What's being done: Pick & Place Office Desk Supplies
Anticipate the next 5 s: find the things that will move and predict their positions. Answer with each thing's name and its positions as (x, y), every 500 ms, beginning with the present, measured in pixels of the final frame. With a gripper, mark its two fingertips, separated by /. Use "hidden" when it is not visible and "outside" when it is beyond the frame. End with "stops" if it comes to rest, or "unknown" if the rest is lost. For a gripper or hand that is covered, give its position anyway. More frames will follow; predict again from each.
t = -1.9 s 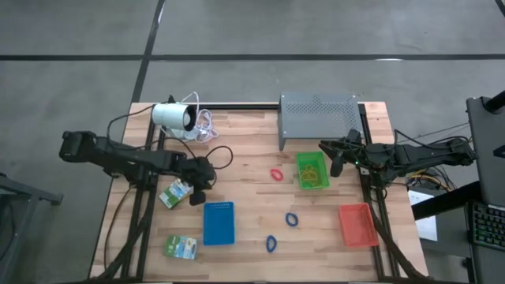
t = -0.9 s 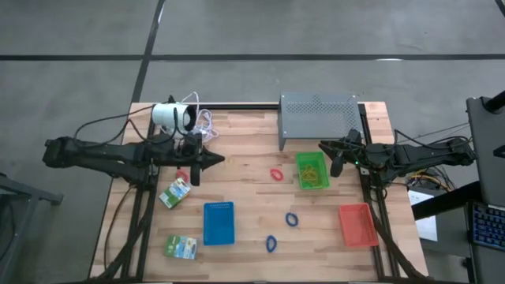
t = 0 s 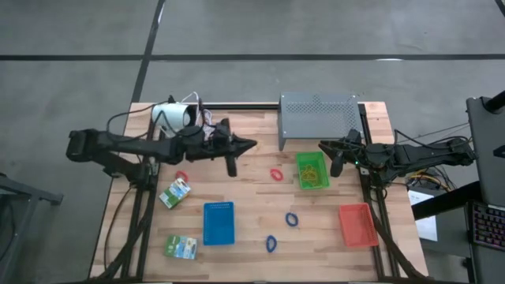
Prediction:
yellow rubber band: (260, 146) (266, 142) (270, 142) stops
robot's left gripper: (257, 143)/(257, 143) (264, 134)/(264, 134) (267, 138)/(267, 138) stops
robot's right gripper: (319, 145)/(321, 142) (319, 144)/(320, 142) (319, 145)/(321, 142) (318, 144)/(319, 142) (304, 153)/(304, 150) (290, 156)/(291, 153) (278, 155)/(279, 152) (266, 153)/(267, 150) (268, 153)/(269, 149) (268, 155)/(270, 147) (278, 153)/(281, 145)

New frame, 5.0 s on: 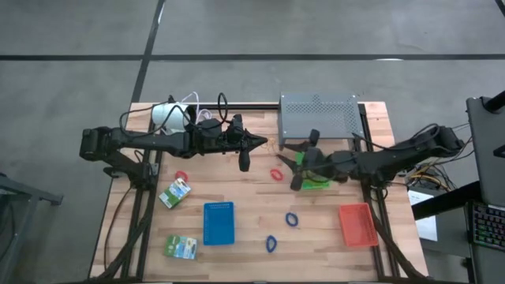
yellow rubber band: (270, 144) (270, 144) (270, 144) (270, 143) (271, 143) (271, 142) (274, 142) (289, 143) (309, 153) (310, 166) hidden
robot's left gripper: (267, 140)/(267, 140) (267, 140)/(267, 140) (267, 141)/(267, 141) (267, 141)/(267, 141) (267, 141)/(267, 141) (266, 138)/(268, 143) (263, 130)/(268, 139) (263, 130)/(268, 139) (256, 117)/(263, 125) stops
robot's right gripper: (278, 153)/(281, 145) (276, 155)/(279, 148) (265, 147)/(269, 140) (266, 144)/(267, 142) (269, 143)/(269, 143) (272, 142)/(272, 142) (272, 142)/(272, 142) (298, 144)/(298, 144) (314, 155)/(314, 155) (318, 166)/(318, 166) (313, 165)/(313, 165)

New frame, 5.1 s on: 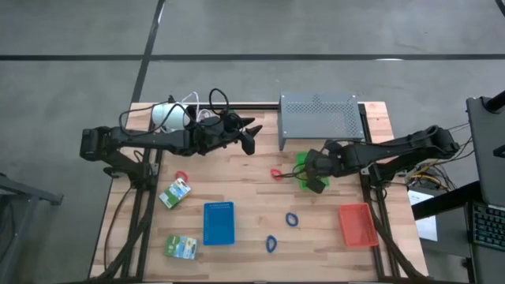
robot's left gripper: (255, 119)/(262, 126) (255, 119)/(262, 126) (252, 124)/(259, 131) (250, 126)/(257, 133) stops
robot's right gripper: (313, 165)/(313, 165) (313, 165)/(313, 165) (313, 165)/(313, 165) (313, 165)/(313, 165) (310, 169)/(310, 169) (311, 170)/(311, 170) (310, 172)/(310, 171) (307, 174)/(310, 167) (305, 176)/(309, 168) (312, 168)/(316, 159) (313, 149)/(318, 140)

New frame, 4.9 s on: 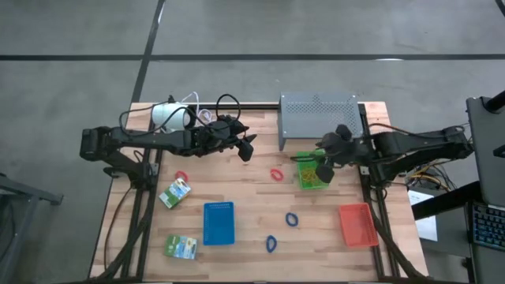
robot's left gripper: (249, 127)/(256, 135) (249, 127)/(256, 135) (249, 127)/(256, 135) (251, 129)/(257, 137) (250, 126)/(256, 135) (241, 130)/(246, 138) (223, 146)/(228, 154) (208, 168)/(212, 175) (204, 174)/(208, 179) (194, 173)/(199, 177) (199, 162)/(203, 168)
robot's right gripper: (311, 154)/(316, 145) (319, 149)/(323, 139) (320, 147)/(324, 136) (335, 140)/(337, 129) (347, 138)/(348, 127) (340, 142)/(342, 131) stops

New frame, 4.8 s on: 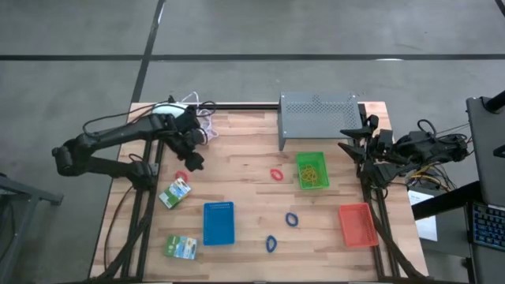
robot's left gripper: (198, 163)/(202, 169) (197, 167)/(199, 173) (188, 167)/(192, 173) (181, 176)/(186, 181) (179, 175)/(184, 180) (177, 180)/(183, 184) (178, 178)/(184, 182) (180, 176)/(186, 180) (181, 174)/(186, 179) (179, 176)/(185, 180) (183, 182)/(189, 185)

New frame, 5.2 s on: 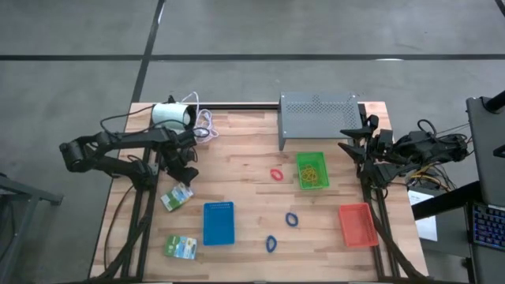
small green and blue box: (177, 196) (177, 200) (177, 200) (184, 194) (201, 183) (212, 179) (215, 179) (215, 181) (215, 184) (220, 198) (222, 215)
robot's left gripper: (183, 184)/(188, 187) (184, 187)/(187, 189) (186, 188)/(186, 188) (194, 182)/(194, 182) (212, 169)/(212, 169) (219, 168)/(219, 168) (222, 165)/(222, 165) (219, 164)/(219, 164) (218, 174)/(218, 174) (222, 191)/(222, 191) (226, 208)/(226, 208)

